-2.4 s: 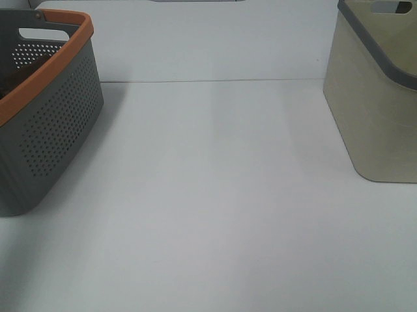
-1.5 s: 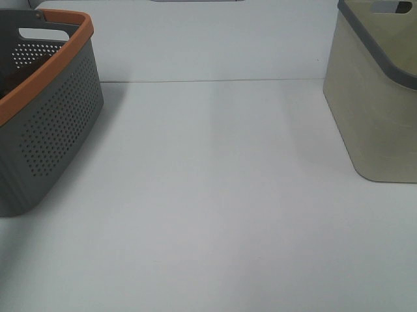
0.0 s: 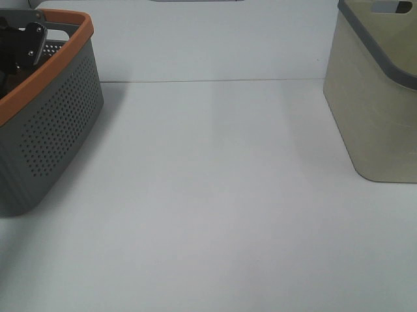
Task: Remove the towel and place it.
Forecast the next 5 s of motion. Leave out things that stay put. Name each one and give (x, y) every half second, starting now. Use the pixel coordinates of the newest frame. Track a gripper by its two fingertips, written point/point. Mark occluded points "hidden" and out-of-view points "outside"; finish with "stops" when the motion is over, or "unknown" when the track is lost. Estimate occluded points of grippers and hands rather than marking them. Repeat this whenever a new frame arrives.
brown towel: (18, 79) (18, 79) (18, 79) (16, 74) (17, 58) (29, 44) (41, 30) (67, 22) (148, 36) (229, 51) (272, 59)
left gripper: (1, 112)/(13, 94) (4, 114)/(11, 104) (6, 107)/(9, 104) (0, 57)/(3, 55) outside outside outside outside outside outside outside

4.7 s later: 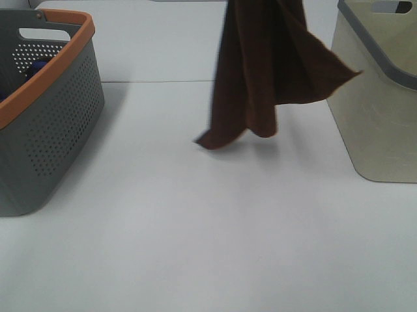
brown towel: (267, 57) (273, 60) (246, 65) (262, 61) (264, 59) (272, 56) (270, 53) (267, 50) (270, 47) (273, 44) (269, 42)
right gripper: outside outside outside (369, 150)/(369, 142) (340, 115)/(341, 108) (300, 93)/(306, 84) (262, 91)/(276, 76) (223, 88)/(246, 69) (223, 82)/(249, 63) (226, 75)/(254, 58) (231, 61)/(260, 46)

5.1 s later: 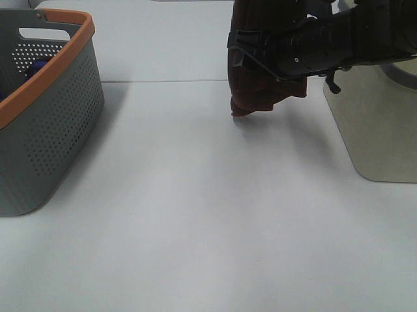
brown towel: (268, 42) (276, 40) (267, 42) (261, 44) (264, 43) (271, 40) (278, 38) (273, 45) (260, 57) (223, 85) (235, 104)
right gripper: (231, 58)/(261, 44) (239, 61)/(266, 48) (235, 78)/(263, 64) (216, 76)/(246, 61) (218, 71)/(245, 57) (229, 65)/(253, 52) (241, 58)/(261, 47) (244, 60)/(255, 53) (248, 69)/(250, 65) (271, 114)/(273, 109) (333, 126)/(335, 122)

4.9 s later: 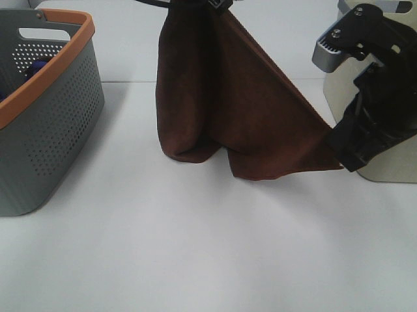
brown towel: (233, 107) (237, 95) (231, 52) (225, 44) (229, 44) (225, 48) (216, 103) (208, 137) (210, 158) (213, 171) (214, 179)
left gripper: (194, 18)/(199, 18) (191, 25)/(196, 24) outside outside outside (175, 21)/(180, 21) (158, 84)/(163, 85) (142, 132)/(147, 132) (137, 171)/(142, 171) (133, 179)/(142, 184) (125, 163)/(158, 188)
right gripper: (327, 142)/(329, 138) (347, 82)/(349, 78) (326, 1)/(329, 0) (311, 0)/(314, 0) outside (285, 16)/(289, 14) (275, 89)/(280, 89) (297, 144)/(302, 144) (302, 189)/(307, 189) (297, 210)/(307, 208) (284, 209)/(321, 194)

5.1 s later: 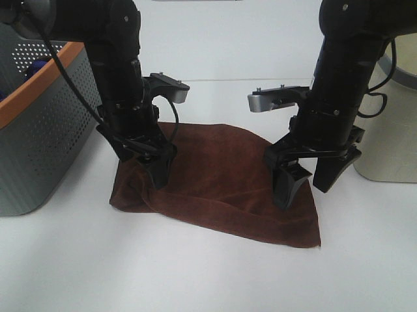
left gripper: (124, 161)/(160, 189) (123, 104)/(167, 127) outside outside outside outside outside outside outside outside outside
right gripper: (282, 209)/(323, 192) (279, 111)/(330, 101) outside outside outside outside outside outside outside outside outside

